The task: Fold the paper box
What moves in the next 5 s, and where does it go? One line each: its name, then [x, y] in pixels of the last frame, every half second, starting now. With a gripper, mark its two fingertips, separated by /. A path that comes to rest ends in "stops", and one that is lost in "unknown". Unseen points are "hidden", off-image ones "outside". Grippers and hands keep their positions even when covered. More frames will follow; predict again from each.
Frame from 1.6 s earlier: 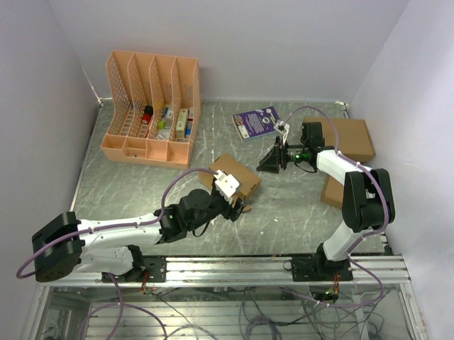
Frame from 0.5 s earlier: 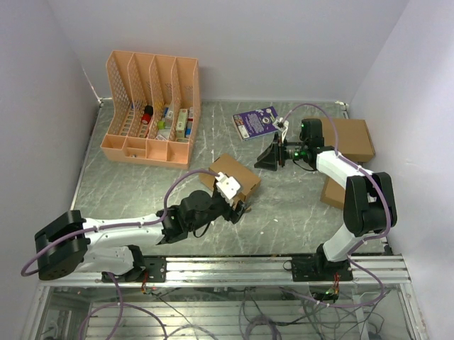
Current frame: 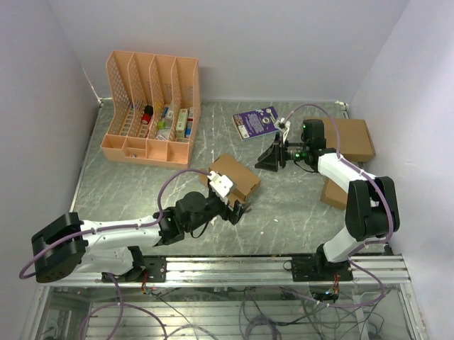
robot's left gripper: [233, 186]/[249, 202] [231, 184]/[247, 200] [229, 185]/[245, 201] [228, 185]/[244, 202] [227, 183]/[244, 200] [225, 197]/[237, 211] [225, 197]/[225, 197] [227, 190]/[227, 190] [227, 188]/[227, 188] [228, 183]/[228, 183] [228, 180]/[228, 180]
robot's right gripper: [255, 166]/[257, 160] [256, 168]/[258, 162] [257, 169]/[259, 163] [258, 169]/[260, 164] [259, 170]/[262, 164] [258, 175]/[261, 174] [262, 170]/[262, 170] [263, 171]/[264, 171] [262, 173]/[263, 173] [259, 175]/[259, 175] [258, 176]/[259, 175]

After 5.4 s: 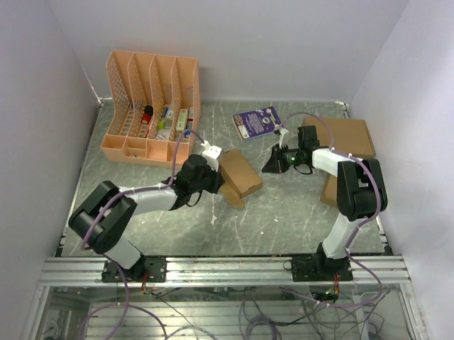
robot's left gripper: [224, 181]/[224, 181] [220, 182]/[223, 183] [214, 177]/[227, 186] [217, 182]/[228, 194] [221, 195]/[229, 212] [222, 194]/[231, 212] [224, 193]/[232, 210] [225, 193]/[233, 211] [225, 193]/[233, 210] [225, 192]/[234, 209] [221, 187]/[234, 202]
robot's right gripper: [262, 170]/[263, 170] [264, 166]/[265, 165] [265, 167]/[269, 164] [264, 168]/[267, 165] [261, 173]/[264, 172] [259, 175]/[262, 174] [258, 176]/[260, 176] [255, 178]/[258, 177] [254, 179]/[257, 178] [253, 178]/[257, 178] [254, 176]/[258, 174]

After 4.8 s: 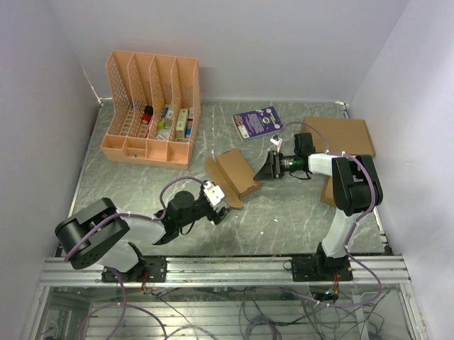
robot's left gripper: [223, 190]/[233, 207] [221, 186]/[234, 199] [220, 188]/[233, 202] [220, 188]/[234, 203] [220, 188]/[234, 202] [221, 187]/[235, 202] [222, 187]/[236, 201] [223, 185]/[236, 202] [224, 196]/[234, 215] [232, 197]/[239, 215] [233, 198]/[240, 215]
robot's right gripper: [254, 178]/[257, 178] [255, 175]/[259, 174] [260, 170]/[264, 168] [261, 169]/[265, 167] [261, 169]/[265, 167] [261, 169]/[265, 167] [261, 172]/[265, 170] [260, 172]/[264, 170] [258, 173]/[262, 171] stops

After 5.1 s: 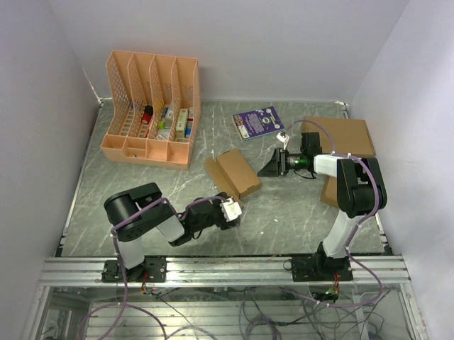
robot's left gripper: [233, 198]/[240, 215] [233, 198]/[238, 208] [233, 197]/[238, 207] [234, 198]/[237, 204] [235, 199]/[236, 202] [232, 196]/[235, 200] [232, 196]/[234, 200] [233, 197]/[234, 198] [234, 199]/[234, 199] [233, 198]/[233, 198] [234, 195]/[234, 195]

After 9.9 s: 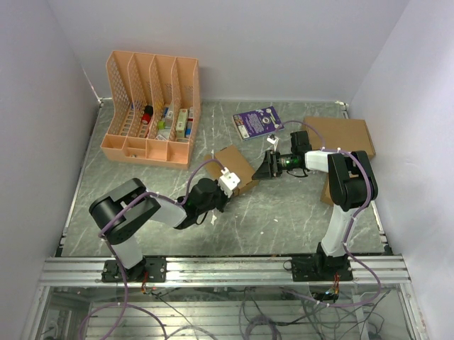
robot's left gripper: [234, 194]/[234, 194] [234, 194]/[234, 194] [233, 195]/[233, 195] [233, 195]/[233, 195] [237, 192]/[237, 192] [238, 192]/[238, 192] [237, 183]/[241, 188] [219, 154]/[229, 159] [212, 146]/[212, 146] [212, 154]/[212, 154] [219, 166]/[219, 166]
robot's right gripper: [252, 178]/[255, 177] [252, 178]/[255, 177] [251, 179]/[254, 178] [251, 179]/[254, 178] [251, 179]/[254, 178] [251, 179]/[255, 178] [255, 178]/[260, 177] [261, 170]/[265, 165] [265, 165]/[265, 164] [266, 170]/[267, 169] [267, 171]/[267, 170]

